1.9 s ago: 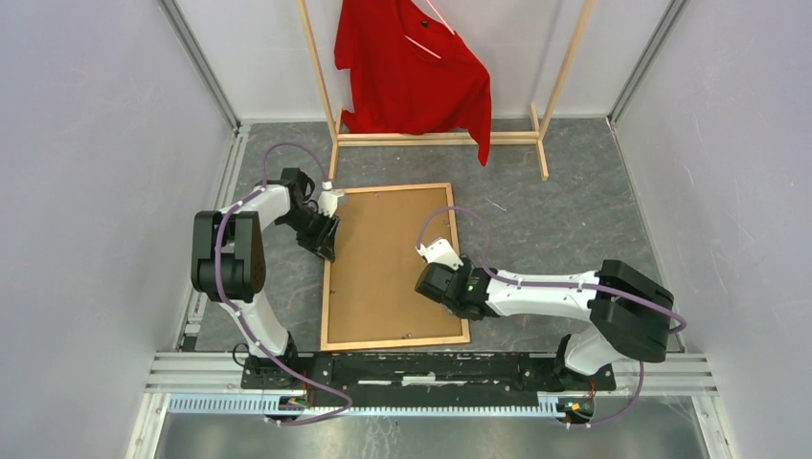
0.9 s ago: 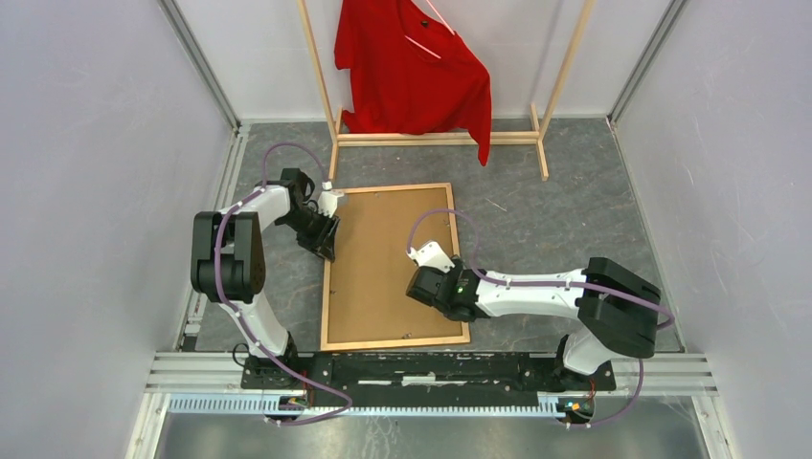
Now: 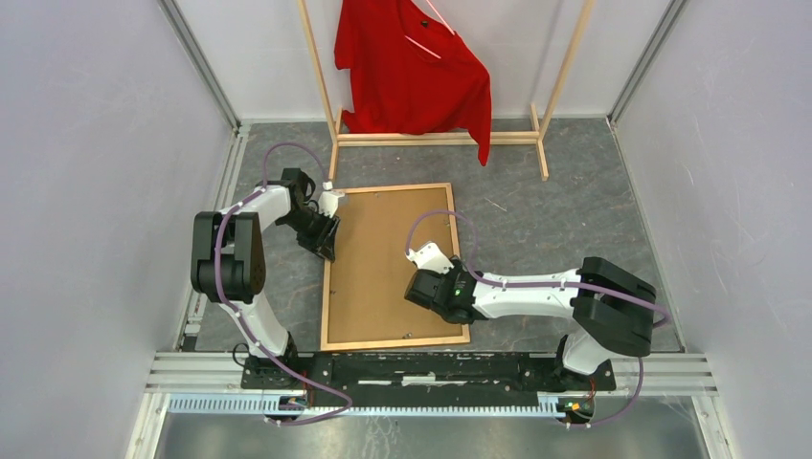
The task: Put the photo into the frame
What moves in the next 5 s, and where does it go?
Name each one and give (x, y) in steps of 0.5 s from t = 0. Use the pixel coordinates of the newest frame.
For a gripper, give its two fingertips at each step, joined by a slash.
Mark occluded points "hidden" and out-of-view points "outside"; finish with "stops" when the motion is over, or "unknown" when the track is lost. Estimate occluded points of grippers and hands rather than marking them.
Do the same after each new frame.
wooden picture frame with photo: (393, 264) (393, 264) (393, 264) (393, 264) (393, 264) (393, 264) (400, 252) stops
robot's left gripper: (325, 256)/(333, 260) (325, 256)/(332, 260) (325, 256)/(332, 260) (325, 256)/(332, 260) (325, 256)/(333, 259) (326, 256)/(334, 258) (337, 233)/(342, 235) (338, 204)/(349, 212) (315, 278)/(320, 290) (304, 294)/(310, 309) (304, 296)/(309, 310)
robot's right gripper: (452, 294)/(469, 281) (452, 293)/(469, 281) (455, 291)/(472, 279) (457, 290)/(475, 278) (454, 297)/(474, 284) (444, 298)/(464, 285) (423, 301)/(440, 286) (412, 301)/(424, 286) (395, 324)/(401, 308) (390, 330)/(395, 314) (387, 334)/(392, 316)

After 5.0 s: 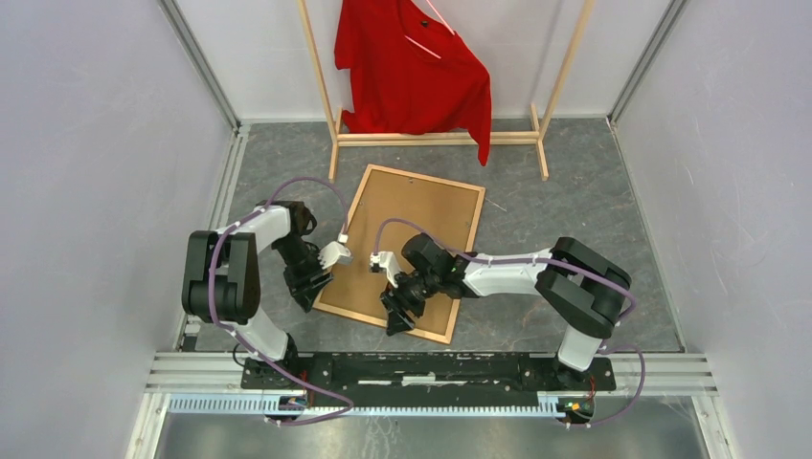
robot's left gripper: (304, 296)/(309, 310) (304, 296)/(309, 310) (304, 296)/(309, 309) (304, 296)/(309, 309) (304, 296)/(309, 309) (304, 296)/(309, 308) (304, 296)/(309, 308) (305, 296)/(309, 308) (306, 296)/(309, 308) (305, 255)/(314, 273) (318, 241)/(330, 252)
robot's right gripper: (387, 334)/(392, 317) (391, 335)/(396, 318) (395, 327)/(402, 311) (394, 337)/(400, 320) (393, 340)/(399, 323) (390, 323)/(396, 307) (395, 333)/(402, 317) (393, 340)/(399, 324) (396, 332)/(402, 317) (433, 319)/(446, 294) (465, 285)/(486, 270)

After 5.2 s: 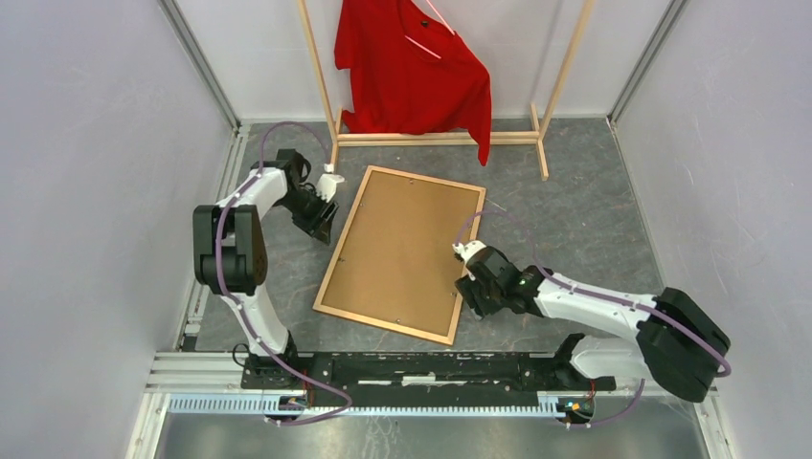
wooden picture frame with photo: (405, 249) (405, 248) (404, 249) (402, 244) (400, 242) (400, 241) (400, 241) (400, 241) (399, 240) (395, 236) (383, 228)
robot's left gripper: (319, 235)/(329, 243) (336, 214)/(347, 223) (375, 189)/(384, 200) (352, 174)/(369, 196) (290, 149)/(318, 174) (295, 160)/(322, 183) (304, 174)/(328, 197) (311, 201)/(330, 226) (313, 217)/(326, 248) (311, 241)/(317, 277) (306, 250)/(307, 289)
robot's right gripper: (471, 310)/(490, 297) (445, 324)/(459, 309) (387, 342)/(395, 323) (392, 324)/(400, 298) (414, 311)/(412, 286) (407, 306)/(401, 284) (410, 305)/(406, 287) (412, 305)/(409, 291) (410, 301)/(408, 293) (397, 288)/(397, 288) (366, 261)/(366, 261)

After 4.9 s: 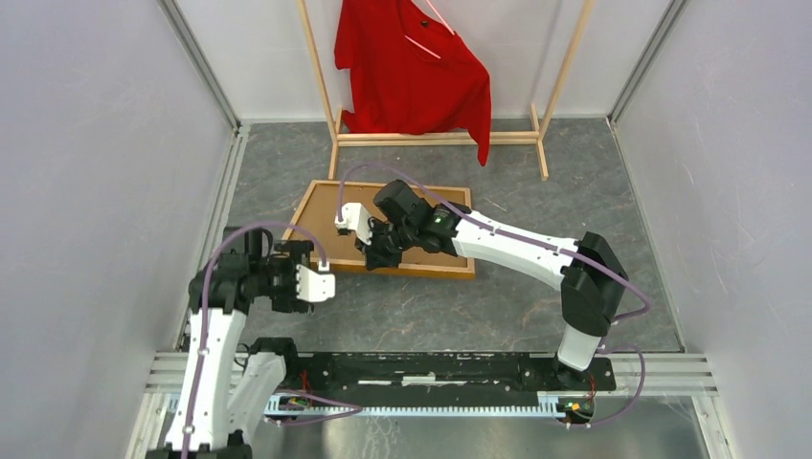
wooden picture frame with photo: (383, 228) (382, 227) (381, 225) (379, 223) (378, 221) (378, 214) (396, 210) (444, 184) (472, 175) (452, 211) (434, 259)
robot's left gripper: (306, 251)/(307, 291) (309, 243)/(308, 261) (306, 236)/(306, 245) (305, 236)/(306, 246) (303, 228)/(304, 244) (280, 161)/(302, 201) (271, 114)/(305, 152) (292, 132)/(319, 169) (306, 147)/(329, 179) (312, 156)/(334, 186) (304, 176)/(329, 199)
robot's right gripper: (368, 262)/(368, 262) (363, 256)/(363, 256) (382, 259)/(384, 224) (390, 272)/(386, 241) (387, 247)/(387, 238) (372, 224)/(374, 214) (405, 210)/(410, 202) (450, 164)/(456, 159) (495, 142)/(501, 140) (488, 178)/(493, 179) (489, 255)/(494, 257)

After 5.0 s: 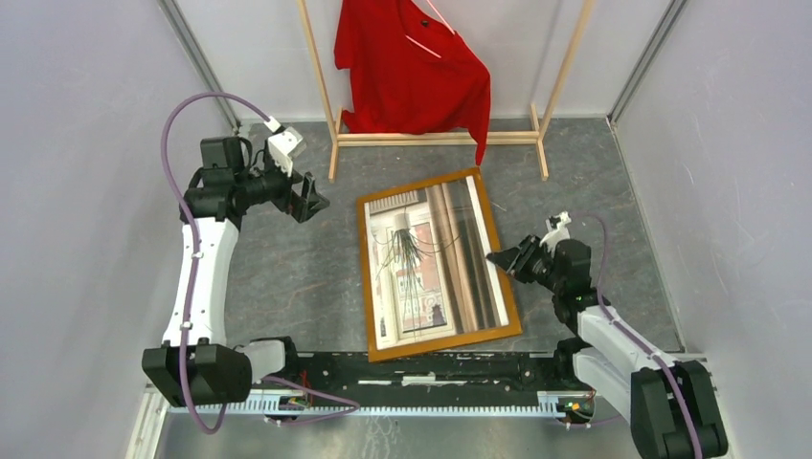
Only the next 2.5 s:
robot's left gripper: (304, 178)/(329, 201) (302, 213)/(328, 230) (296, 226)/(324, 235) (293, 221)/(323, 226) (299, 218)/(329, 223) (298, 214)/(329, 218)
robot's right gripper: (489, 256)/(493, 259) (488, 250)/(513, 259) (552, 234)/(587, 248) (580, 256)/(614, 272) (552, 221)/(589, 226) (548, 223)/(585, 224)

